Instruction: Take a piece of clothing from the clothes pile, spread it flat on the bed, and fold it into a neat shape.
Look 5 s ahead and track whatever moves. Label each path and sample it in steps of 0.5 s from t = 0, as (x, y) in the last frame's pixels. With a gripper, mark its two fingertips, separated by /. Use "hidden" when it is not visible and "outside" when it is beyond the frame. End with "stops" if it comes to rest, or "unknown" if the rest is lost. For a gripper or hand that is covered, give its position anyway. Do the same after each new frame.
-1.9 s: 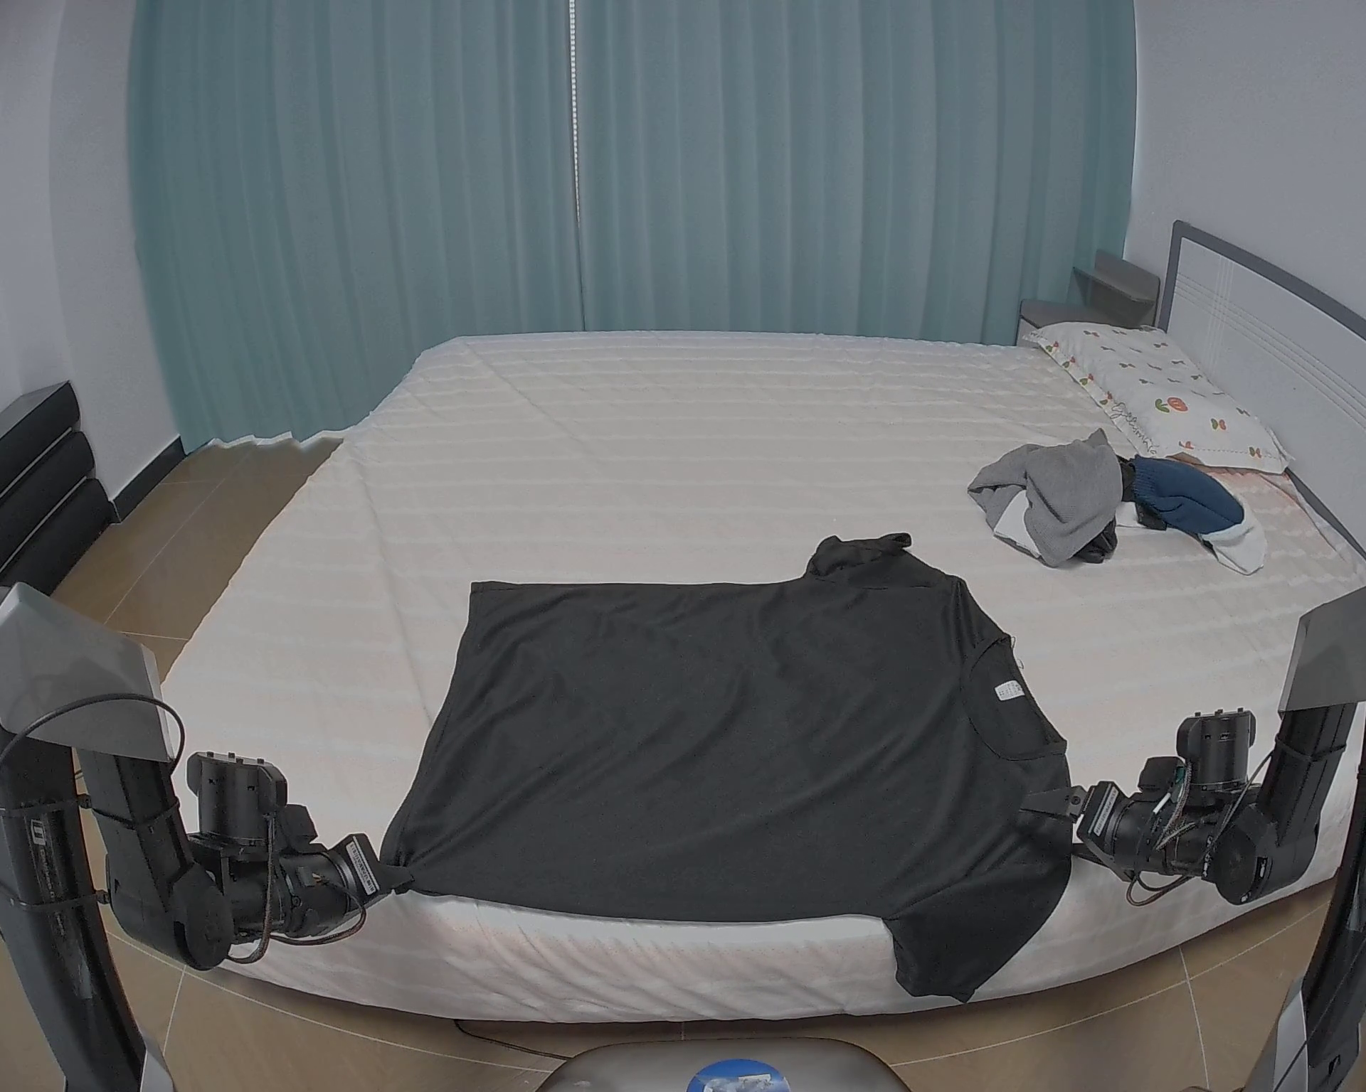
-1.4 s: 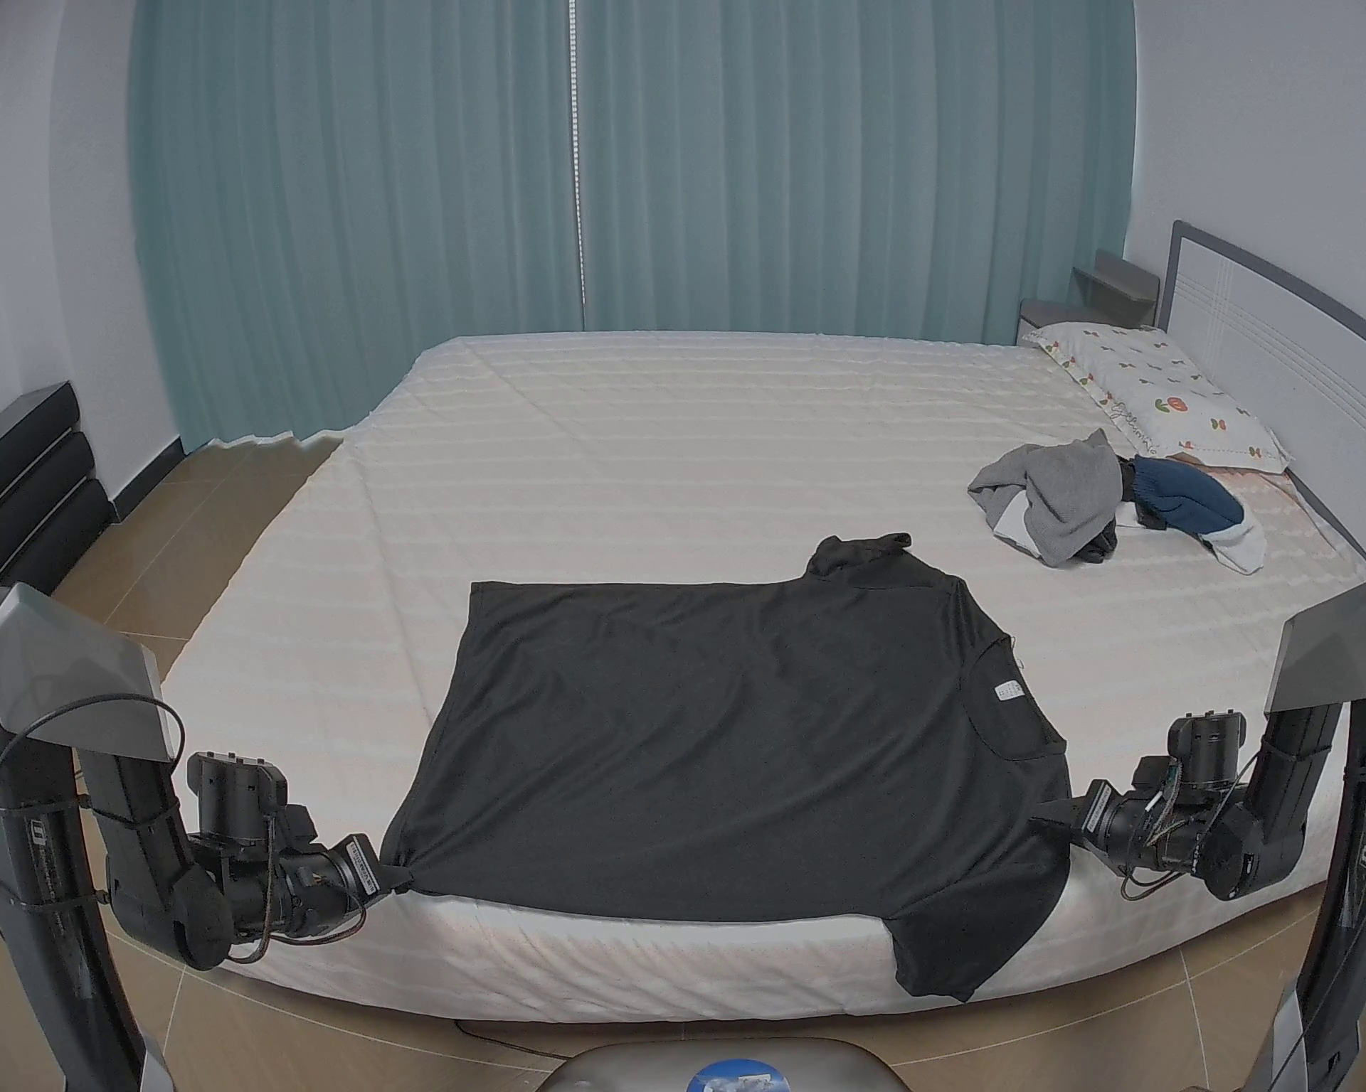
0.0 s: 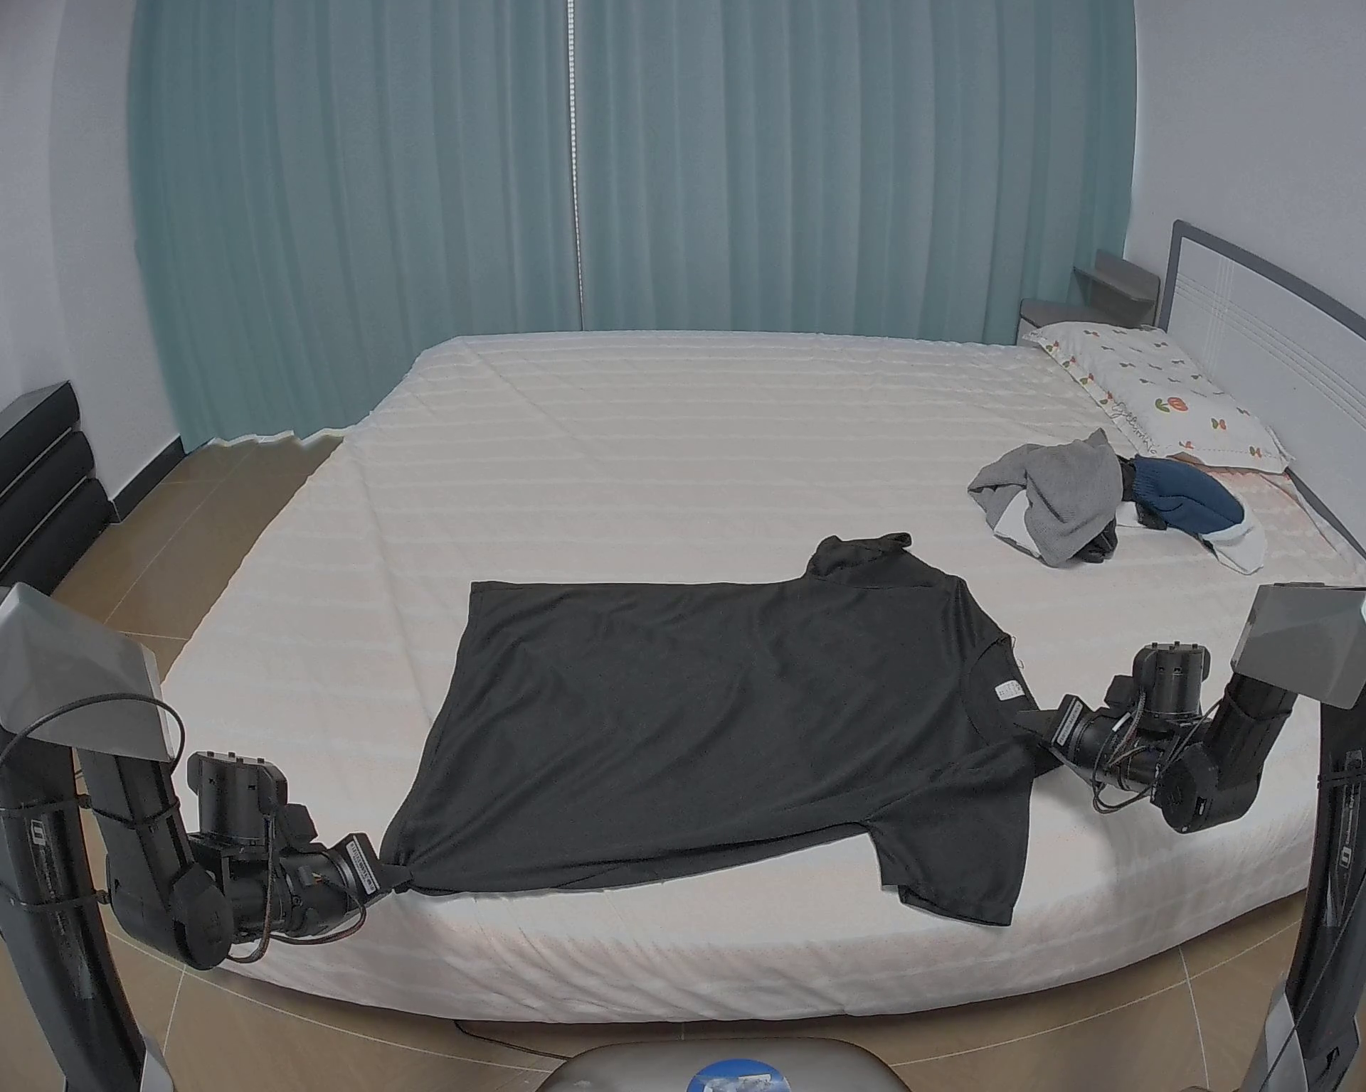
black t-shirt: (745, 725) (745, 725) (745, 725) (745, 725) (747, 727) (750, 736) (753, 748) (753, 753) (762, 772) (764, 800) (764, 796)
robot's left gripper: (403, 877)/(406, 875) (403, 877)/(406, 874) (403, 876)/(406, 874) (403, 876)/(407, 874) (403, 875)/(406, 873) (402, 878)/(406, 876) (391, 881)/(395, 880) (390, 900)/(394, 899) (400, 926)/(405, 925) (397, 958)/(402, 959) (379, 980)/(384, 981)
robot's right gripper: (1018, 709)/(1052, 739) (1036, 753)/(1078, 797) (1018, 802)/(1063, 836) (982, 799)/(1029, 832) (1024, 823)/(1027, 824) (1064, 843)/(1066, 845) (1080, 874)/(1083, 876) (1096, 891)/(1098, 893) (1119, 920)/(1121, 921) (1133, 939)/(1136, 940) (1141, 958)/(1144, 959)

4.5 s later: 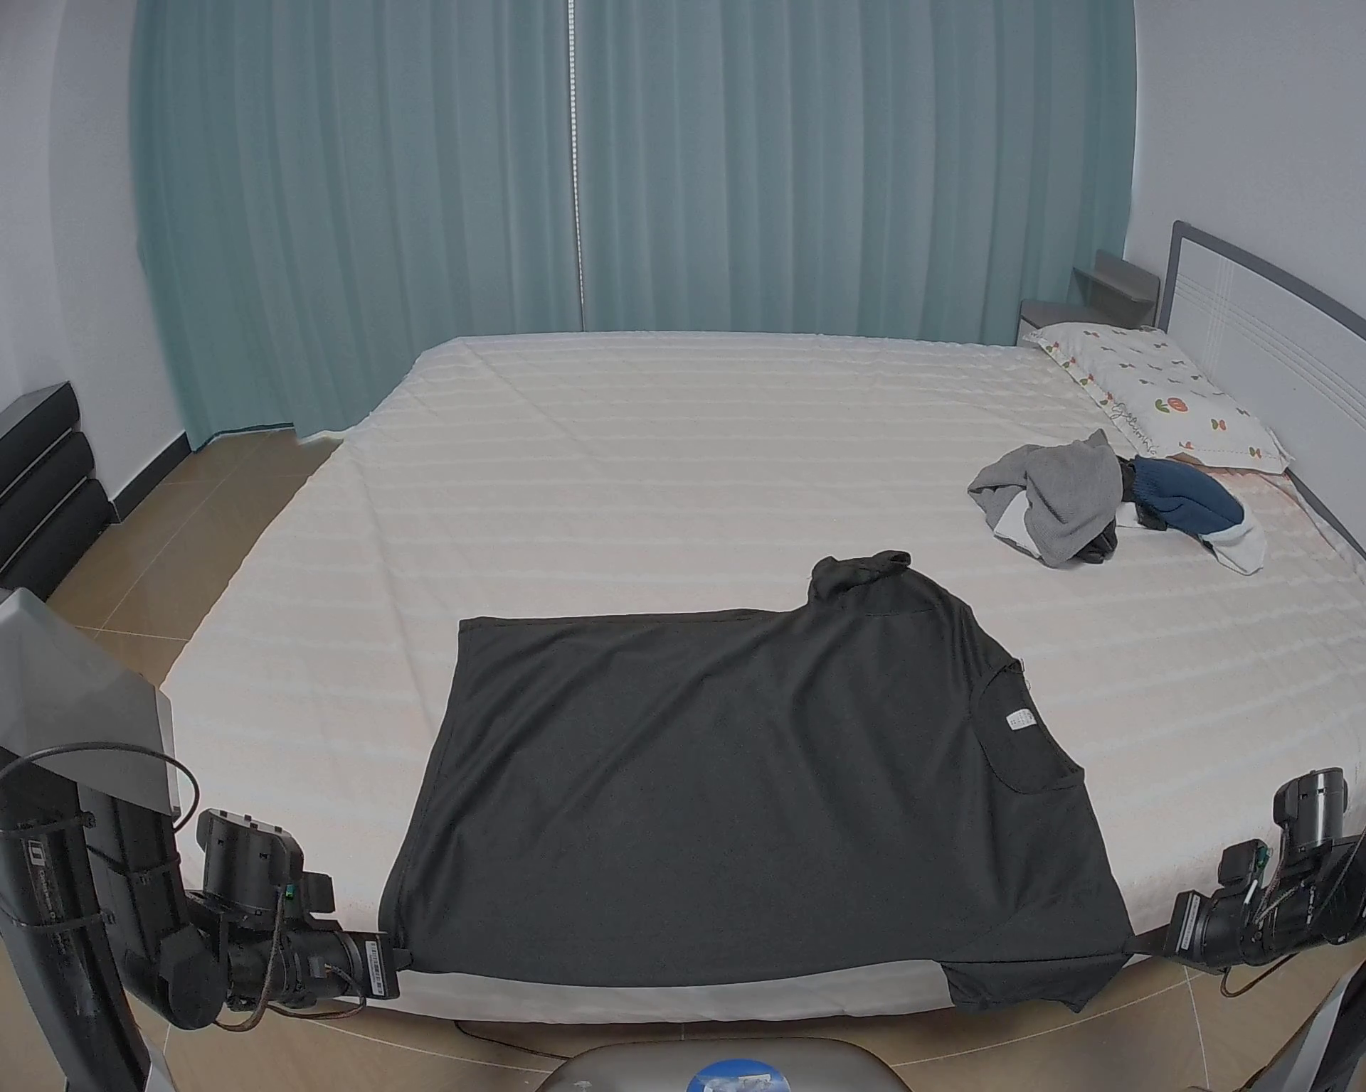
black t-shirt: (764, 800) (764, 796) (764, 792) (768, 775) (769, 766) stops
robot's left gripper: (397, 958)/(402, 959) (379, 980)/(384, 981) (370, 958)/(375, 959) (381, 842)/(386, 841) (375, 820)/(379, 819) (392, 821)/(396, 819) (410, 800)/(415, 798) (418, 791)/(422, 789) (425, 794)/(429, 792) (395, 811)/(463, 767) (373, 806)/(431, 745)
robot's right gripper: (1133, 939)/(1136, 940) (1141, 958)/(1144, 959) (1151, 931)/(1154, 931) (1151, 844)/(1154, 845) (1135, 814)/(1139, 815) (1122, 795)/(1126, 796) (1099, 778)/(1102, 779) (1081, 758)/(1083, 760) (1061, 750)/(1064, 752) (1027, 738)/(1077, 775) (1042, 710)/(1082, 779)

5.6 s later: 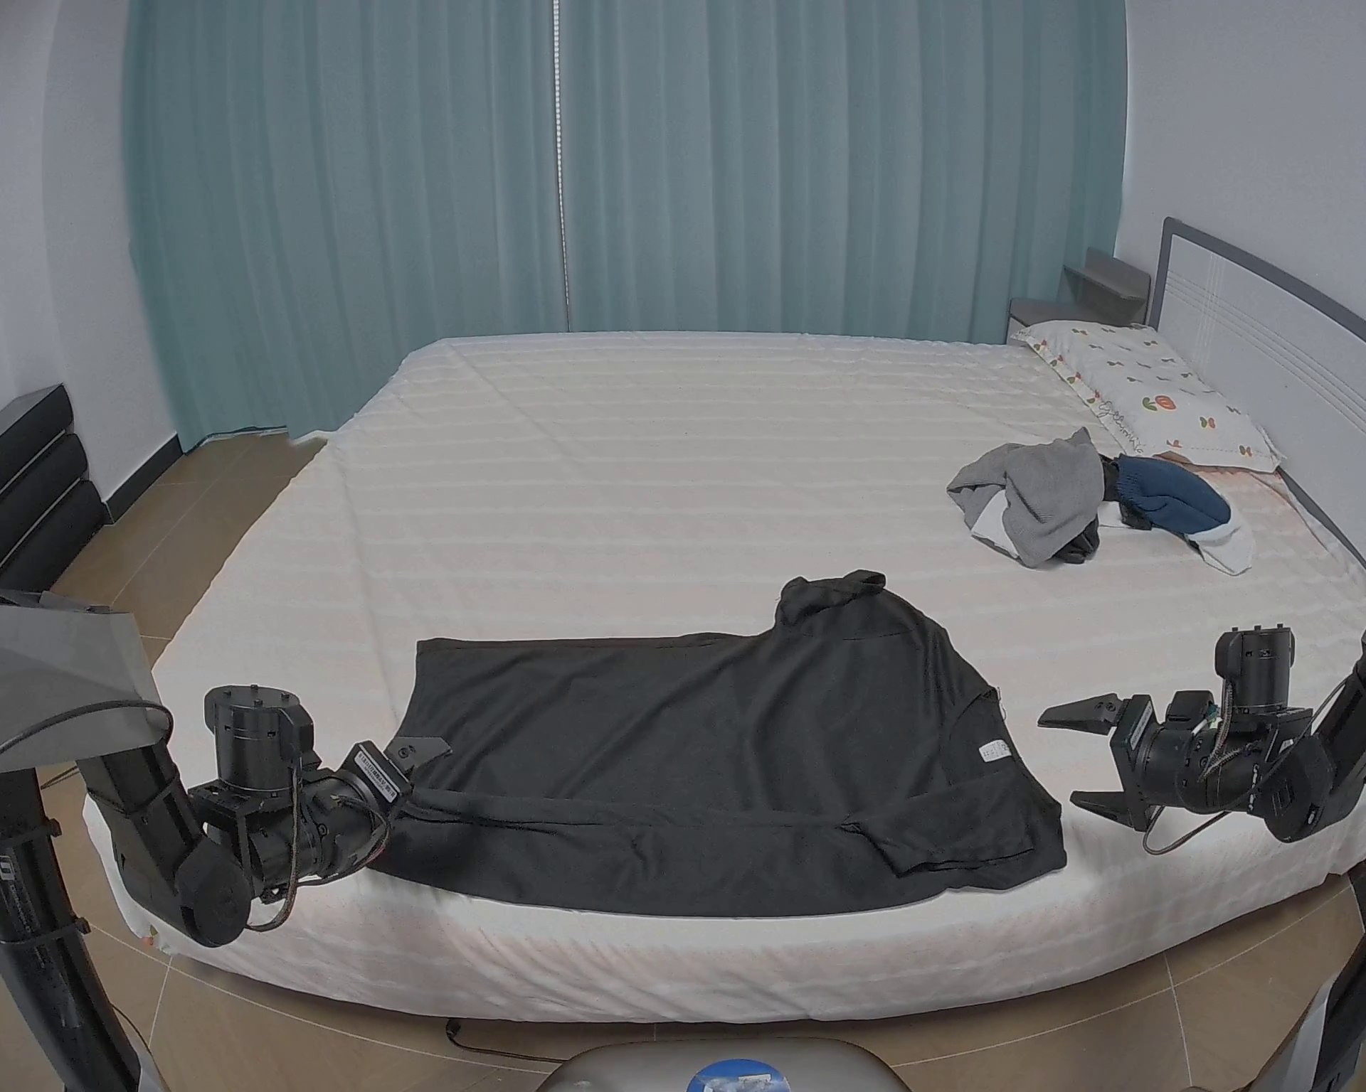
black t-shirt: (730, 766) (719, 791) (715, 810) stops
robot's left gripper: (386, 818)/(437, 747) (383, 835)/(428, 761) (376, 830)/(420, 756) (387, 848)/(438, 774) (402, 872)/(468, 806) (394, 815)/(460, 753) (366, 764)/(418, 691) (354, 783)/(419, 738) (359, 810)/(426, 768) (384, 810)/(413, 793) (378, 816)/(383, 814)
robot's right gripper: (1047, 713)/(1076, 788) (1031, 749)/(1061, 824) (1009, 759)/(1040, 831) (1002, 770)/(1035, 841) (1002, 769)/(1034, 839) (1007, 763)/(1039, 834) (1013, 761)/(1044, 833) (1017, 760)/(1048, 832) (1017, 761)/(1048, 832) (1018, 762)/(1050, 832) (1018, 740)/(1053, 807)

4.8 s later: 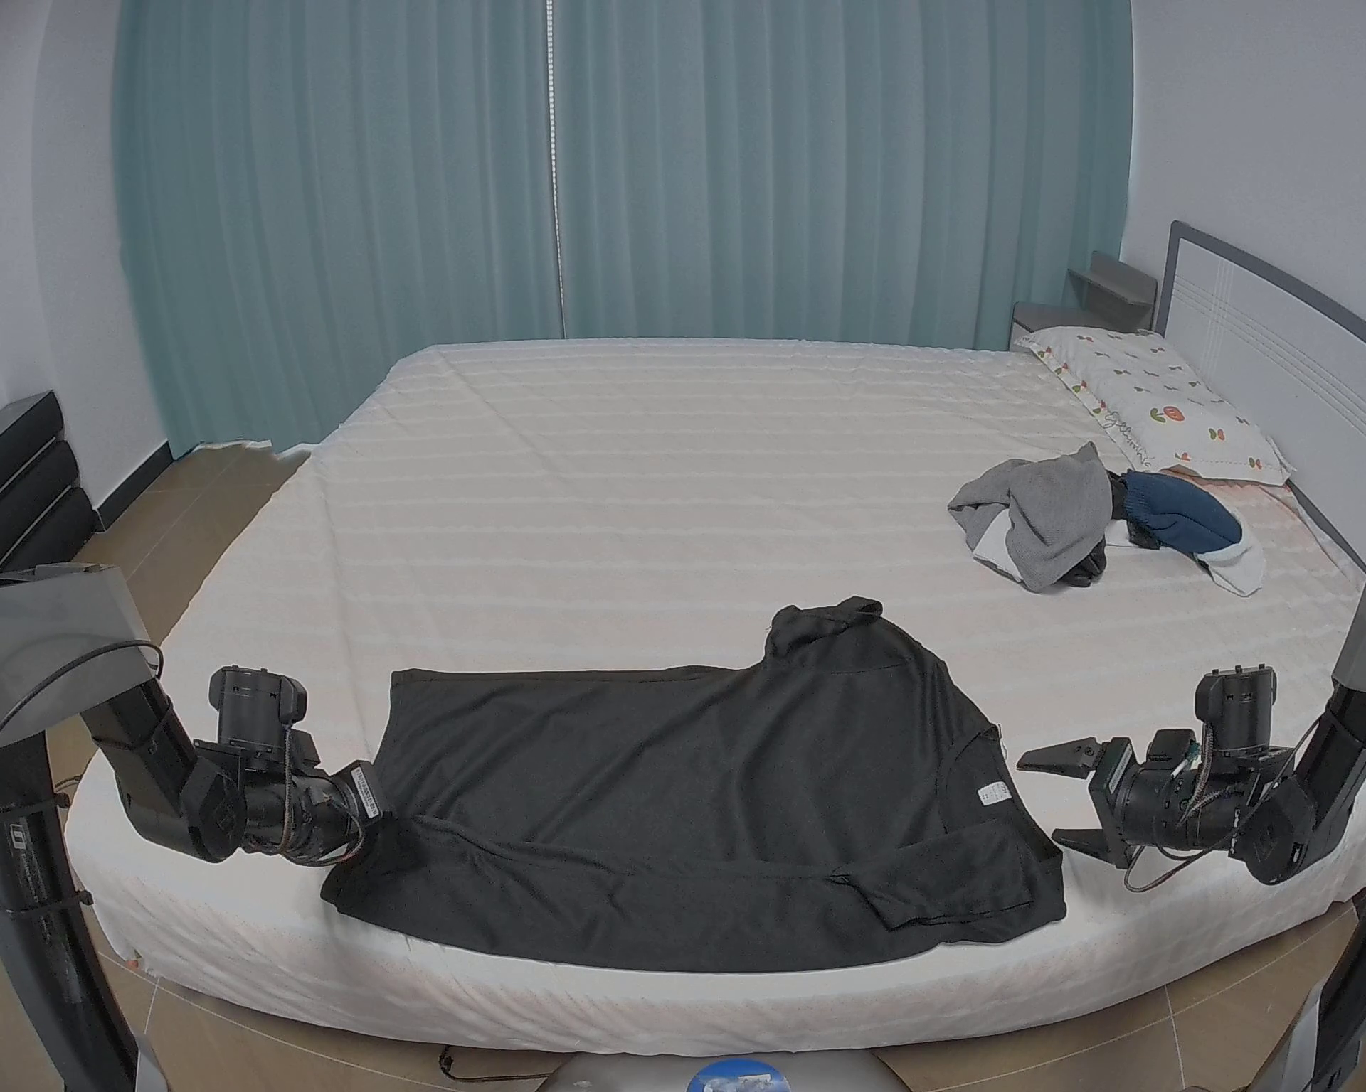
robot's left gripper: (386, 815)/(391, 813) (369, 812)/(374, 809) (366, 809)/(371, 807) (366, 809)/(371, 806) (359, 804)/(364, 801) (341, 819)/(345, 816) (316, 848)/(321, 845) (315, 884)/(319, 883) (308, 905)/(313, 904) (303, 911)/(308, 910) (315, 863)/(320, 862)
robot's right gripper: (1025, 751)/(1058, 821) (990, 741)/(1032, 796) (966, 775)/(1019, 807) (984, 803)/(999, 812) (1012, 806)/(1015, 808) (1056, 810)/(1059, 812) (1089, 839)/(1091, 841) (1103, 864)/(1106, 865) (1105, 901)/(1108, 902) (1107, 915)/(1110, 915) (1090, 840)/(1094, 841)

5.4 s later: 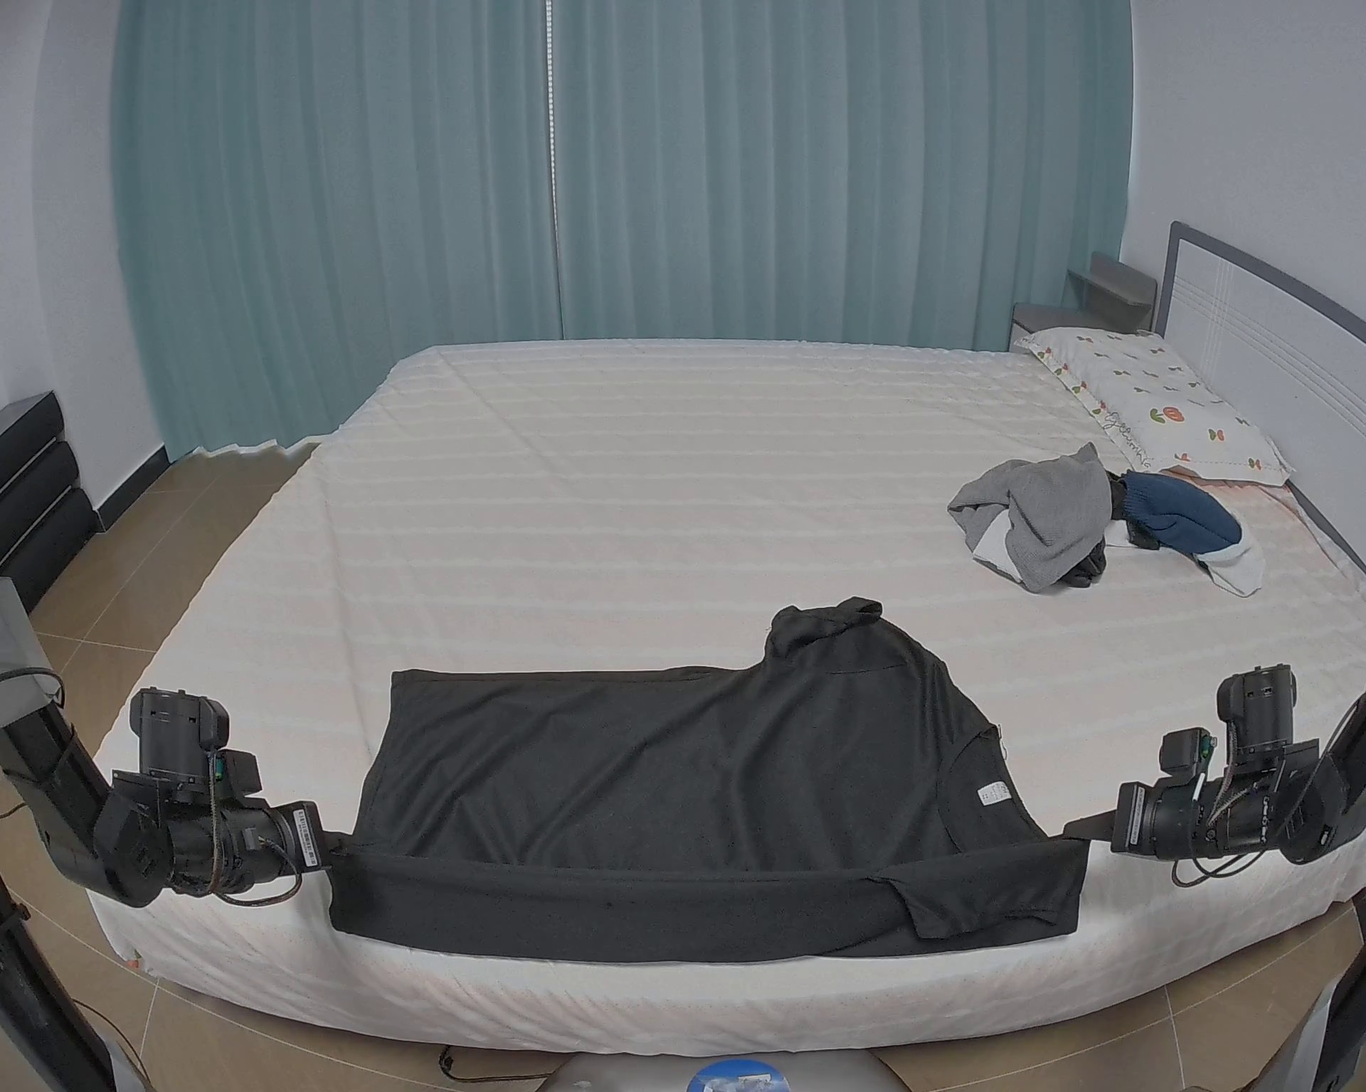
robot's left gripper: (329, 838)/(334, 836) (315, 817)/(320, 816) (307, 819)/(312, 818) (297, 820)/(302, 819) (303, 824)/(309, 824) (331, 808)/(336, 808) (354, 809)/(359, 808) (353, 819)/(375, 813) (322, 822)/(394, 791) (331, 829)/(379, 762) (334, 837)/(379, 770)
robot's right gripper: (1070, 815)/(1073, 816) (1069, 819)/(1072, 820) (1082, 820)/(1085, 821) (1086, 847)/(1090, 848) (1084, 832)/(1087, 833) (1050, 807)/(1054, 808) (1024, 793)/(1027, 794) (1006, 798)/(1021, 805) (990, 763)/(1042, 807) (945, 832)/(999, 901) (924, 840)/(979, 909)

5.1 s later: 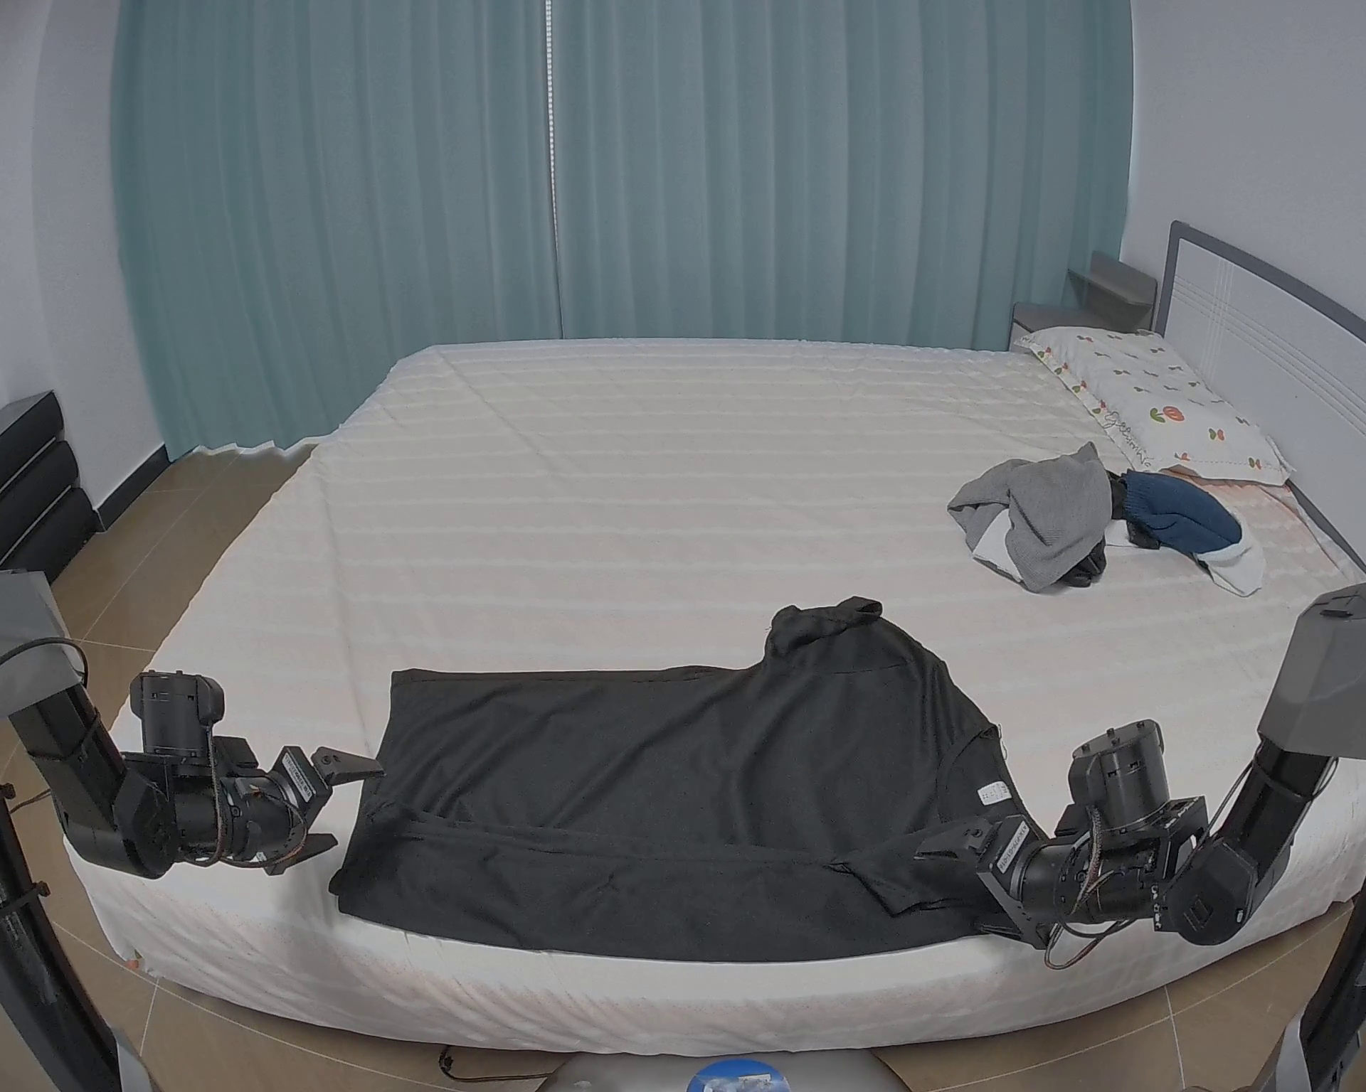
black t-shirt: (715, 804) (715, 804) (715, 804) (715, 804) (715, 804) (715, 804) (715, 804) (715, 804) (735, 810) (750, 822) (751, 838)
robot's left gripper: (334, 841)/(379, 775) (336, 848)/(381, 782) (335, 848)/(381, 782) (335, 849)/(381, 783) (335, 849)/(380, 784) (335, 850)/(380, 785) (326, 839)/(372, 772) (313, 830)/(356, 761) (310, 832)/(353, 763) (318, 833)/(362, 764) (330, 835)/(374, 764)
robot's right gripper: (924, 842)/(978, 911) (924, 839)/(977, 906) (957, 884)/(959, 887) (962, 896)/(965, 900) (965, 915)/(972, 923) (954, 832)/(1010, 896) (961, 726)/(1005, 799) (969, 722)/(1003, 802) stops

